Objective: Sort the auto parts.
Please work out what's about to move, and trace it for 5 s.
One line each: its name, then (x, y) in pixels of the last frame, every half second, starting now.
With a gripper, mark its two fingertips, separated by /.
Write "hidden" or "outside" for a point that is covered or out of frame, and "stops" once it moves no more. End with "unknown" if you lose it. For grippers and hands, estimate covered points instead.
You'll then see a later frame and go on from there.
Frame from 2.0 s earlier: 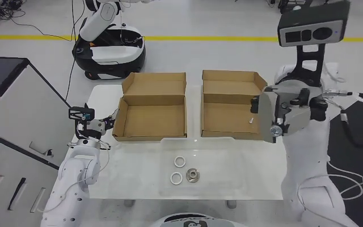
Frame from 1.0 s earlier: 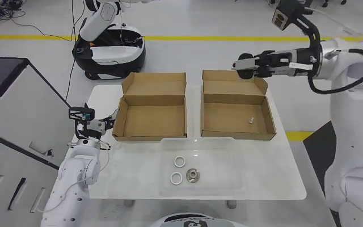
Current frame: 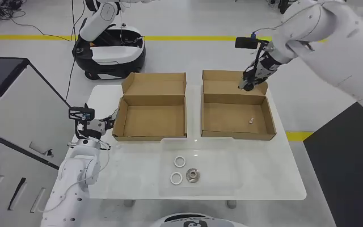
small silver bolt: (240, 87) (243, 107) (241, 111) (239, 116) (238, 120) (238, 123) (238, 124) (238, 124) hidden hidden hidden
robot's right gripper: (242, 89)/(242, 89) (246, 108)/(246, 108) (247, 116)/(247, 116) (246, 120)/(246, 120) (241, 122)/(241, 122) (240, 125)/(241, 125) (237, 124)/(242, 124) (232, 116)/(247, 117) (214, 99)/(241, 105) (217, 101)/(233, 114) (258, 116)/(253, 127)

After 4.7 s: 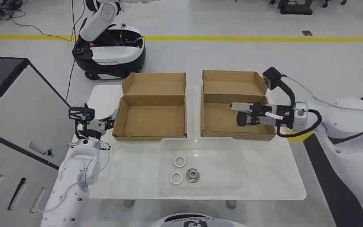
robot's left gripper: (84, 106)/(120, 111) (83, 106)/(120, 111) (84, 106)/(120, 111) (85, 104)/(122, 110) (105, 89)/(141, 111) (139, 90)/(167, 122) (168, 99)/(187, 136) (183, 111)/(194, 150) (187, 122)/(195, 161) (187, 135)/(192, 174) (189, 142)/(194, 181)
robot's right gripper: (229, 107)/(238, 119) (278, 120)/(264, 127) (306, 121)/(276, 127) stops

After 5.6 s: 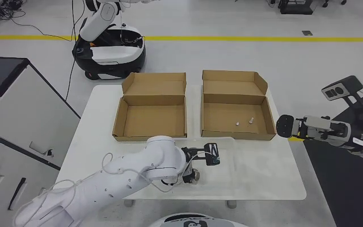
robot's left gripper: (190, 148)/(195, 186) (192, 150)/(195, 187) (192, 151)/(194, 187) (193, 150)/(195, 186) (194, 151)/(196, 186) (193, 155)/(195, 191) (195, 166)/(195, 184) (194, 166)/(194, 181) (193, 166)/(193, 181) (193, 170)/(193, 176) (198, 166)/(198, 173)

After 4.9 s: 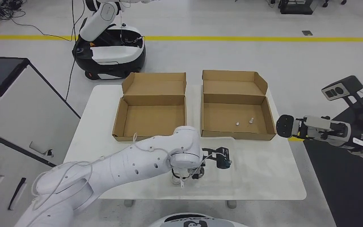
round metal flange: (197, 172) (195, 166) (196, 160) (194, 156) (192, 153) (187, 150) (184, 146) (183, 145) (181, 146) (177, 148) (173, 147)
robot's left gripper: (198, 167)/(198, 173) (196, 161)/(196, 168) (199, 155)/(198, 162) (193, 153)/(192, 160) (195, 148)/(193, 155) (189, 145)/(187, 152) (184, 142)/(181, 150) (183, 140)/(181, 148) (180, 141)/(178, 150) (177, 143)/(174, 152) (175, 142)/(173, 151)

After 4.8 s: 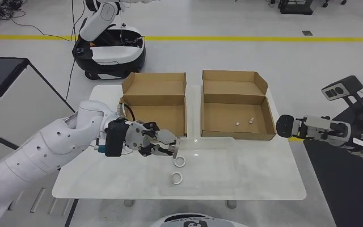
round metal flange: (175, 148) (169, 146) (161, 143) (144, 137) (139, 134) (139, 133) (127, 129) (120, 128) (121, 113) (161, 93) (183, 77)
robot's left gripper: (175, 142)/(173, 151) (175, 137)/(174, 147) (155, 135)/(157, 148) (127, 130)/(131, 145) (141, 125)/(143, 138) (124, 125)/(128, 140) (124, 125)/(127, 140) (113, 120)/(117, 136) (114, 118)/(118, 134) (161, 81)/(165, 92) (180, 72)/(184, 81)

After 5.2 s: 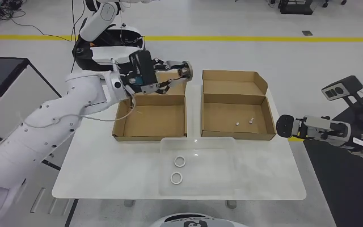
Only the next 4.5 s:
round metal flange: (187, 71) (184, 74) (172, 87) (162, 103) (162, 117) (168, 123) (170, 124) (170, 124) hidden hidden
robot's left gripper: (183, 66)/(186, 75) (185, 70)/(184, 77) (170, 86)/(168, 92) (163, 102)/(161, 107) (164, 116)/(162, 121) (170, 120)/(169, 125) (172, 121)/(170, 127) (174, 101)/(167, 130) (179, 99)/(170, 132) (193, 115)/(181, 152)

